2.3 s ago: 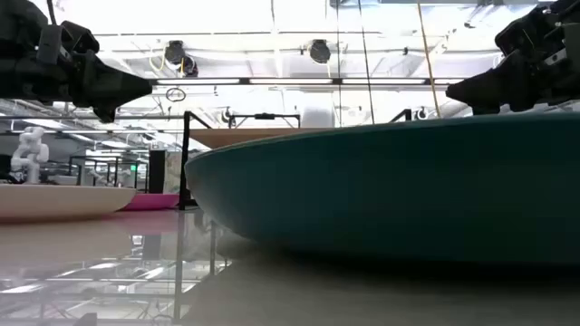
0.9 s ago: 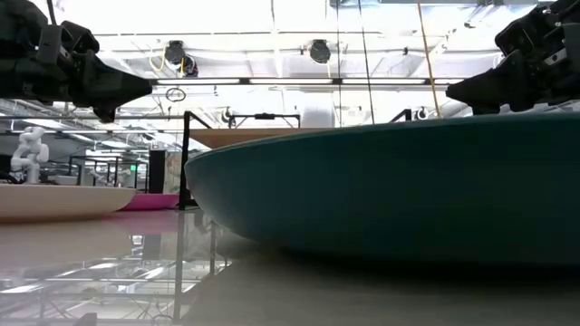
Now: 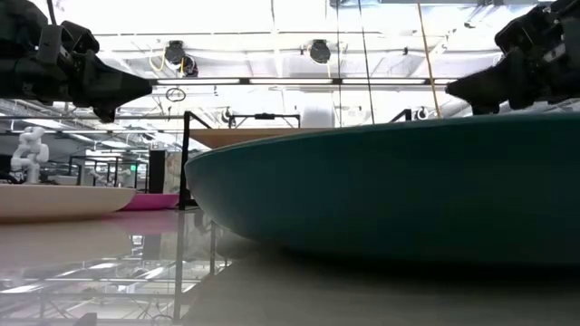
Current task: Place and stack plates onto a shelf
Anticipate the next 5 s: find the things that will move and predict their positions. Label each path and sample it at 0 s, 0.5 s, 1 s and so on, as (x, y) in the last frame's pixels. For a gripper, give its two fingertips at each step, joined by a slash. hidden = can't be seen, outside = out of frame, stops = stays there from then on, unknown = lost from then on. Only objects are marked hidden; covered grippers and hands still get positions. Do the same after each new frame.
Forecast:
robot's right gripper: (449, 99)/(446, 101) (451, 26)/(448, 32) (435, 56)/(433, 60) (417, 97)/(415, 99) (414, 132)/(408, 135) (411, 162)/(407, 159) (450, 174)/(454, 170) (456, 199)/(465, 192) (472, 212)/(475, 210) (448, 173)/(448, 173) (390, 74)/(390, 74)

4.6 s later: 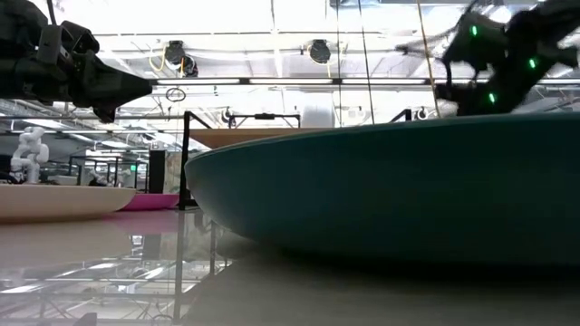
purple plate: hidden hidden (333, 108) (343, 117) stops
robot's left gripper: (153, 90)/(150, 86) (153, 90)/(150, 86) (153, 90)/(150, 86) (153, 90)/(150, 86) (153, 90)/(150, 86) (153, 90)/(150, 86) (153, 90)/(150, 86) (153, 87)/(150, 82) (151, 51)/(148, 45) (159, 53)/(156, 47) (173, 99)/(171, 94)
robot's right gripper: (443, 156)/(443, 156) (367, 58)/(367, 58) (328, 107)/(328, 107) (327, 116)/(328, 114) (327, 114)/(328, 112) (352, 52)/(355, 54) (394, 53)/(391, 61) (407, 21)/(401, 33) (406, 22)/(401, 33) (406, 29)/(401, 40) (406, 34)/(401, 44)

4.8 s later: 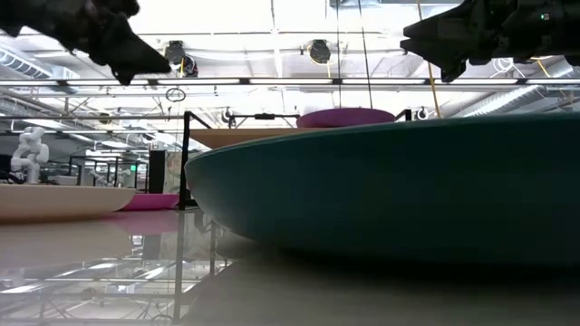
beige plate: (36, 203) (36, 203) (36, 203) (36, 203) (35, 203) (46, 199) (164, 68) (276, 50) (344, 74) (353, 101) (344, 115)
robot's left gripper: (173, 73)/(170, 69) (147, 150)/(147, 145) (118, 144)/(117, 139) (90, 175)/(92, 176) (84, 194)/(87, 196) (71, 205)/(71, 205) (167, 41)/(167, 41) (316, 10)/(316, 10) (341, 83)/(341, 83) (339, 86)/(339, 89) (317, 19)/(320, 18)
robot's right gripper: (406, 30)/(401, 41) (406, 36)/(401, 46) (406, 33)/(401, 44) (406, 32)/(401, 44) (407, 34)/(401, 46) (408, 28)/(402, 42) outside outside outside outside (441, 3)/(431, 18)

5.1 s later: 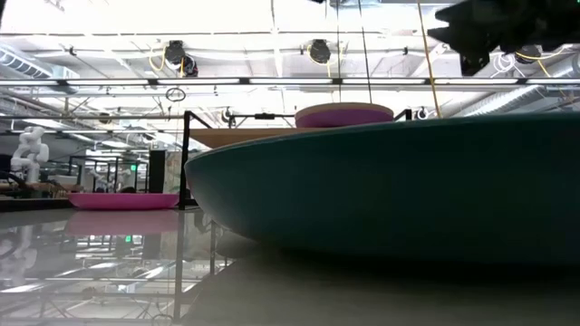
black plate: hidden hidden hidden hidden hidden hidden hidden (362, 25) (354, 56) (342, 98) (342, 106)
robot's left gripper: (324, 0)/outside outside outside outside outside outside outside outside outside stops
robot's right gripper: (438, 16)/(428, 30) (441, 97)/(437, 107) (477, 143)/(469, 148) (504, 178)/(498, 181) (515, 194)/(510, 193) (514, 200)/(509, 198) (485, 165)/(485, 165) (399, 17)/(399, 17) (350, 19)/(350, 19) (330, 86)/(330, 86) (330, 77)/(332, 77)

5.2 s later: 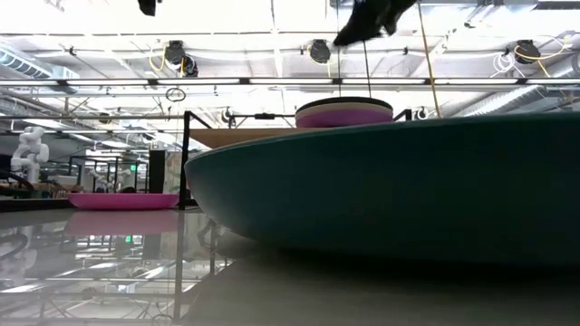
dark green plate: hidden hidden hidden hidden hidden hidden hidden (316, 71) (329, 51) (338, 66) (345, 93)
robot's left gripper: outside outside (275, 91)/(268, 94) (253, 152)/(242, 158) (255, 186)/(245, 192) (262, 192)/(254, 198) (258, 213)/(251, 219) (275, 133)/(275, 133) (317, 41)/(317, 41) (323, 92)/(323, 92) (336, 93)/(335, 95)
robot's right gripper: (335, 43)/(339, 45) outside/(377, 2) outside/(408, 4) outside outside outside/(413, 3) outside/(413, 3) outside outside outside outside

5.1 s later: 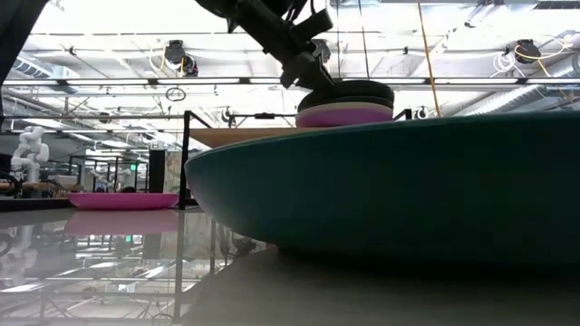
robot's left gripper: (337, 90)/(337, 94) (324, 30)/(326, 35) outside outside outside (271, 1)/outside outside outside (273, 1)/outside outside (208, 20)/(214, 14)
robot's right gripper: outside outside outside (479, 14)/(461, 31) (561, 11)/(524, 36) outside outside outside outside (524, 38)/(523, 38) outside

